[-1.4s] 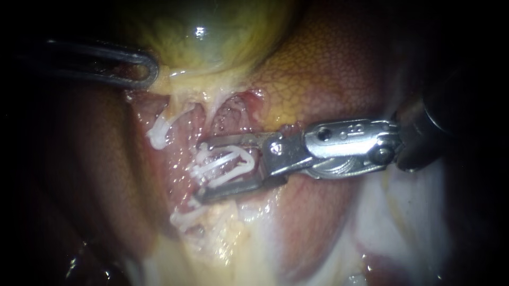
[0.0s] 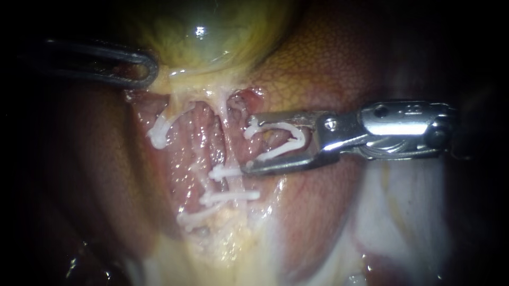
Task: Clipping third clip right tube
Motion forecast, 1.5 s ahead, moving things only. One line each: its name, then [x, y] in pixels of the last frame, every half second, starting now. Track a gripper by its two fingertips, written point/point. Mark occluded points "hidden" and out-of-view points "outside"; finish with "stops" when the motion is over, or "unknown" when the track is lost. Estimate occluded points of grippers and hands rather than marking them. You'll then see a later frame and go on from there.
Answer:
white surgical clip: [276, 140] [247, 138] [231, 134] [225, 114]
thin pink tissue tube: [230, 153] [229, 153] [228, 151] [231, 141]
right gripper: [251, 120]/[243, 168] [220, 121]/[215, 164] [199, 115]/[201, 161] [189, 100]/[192, 137]

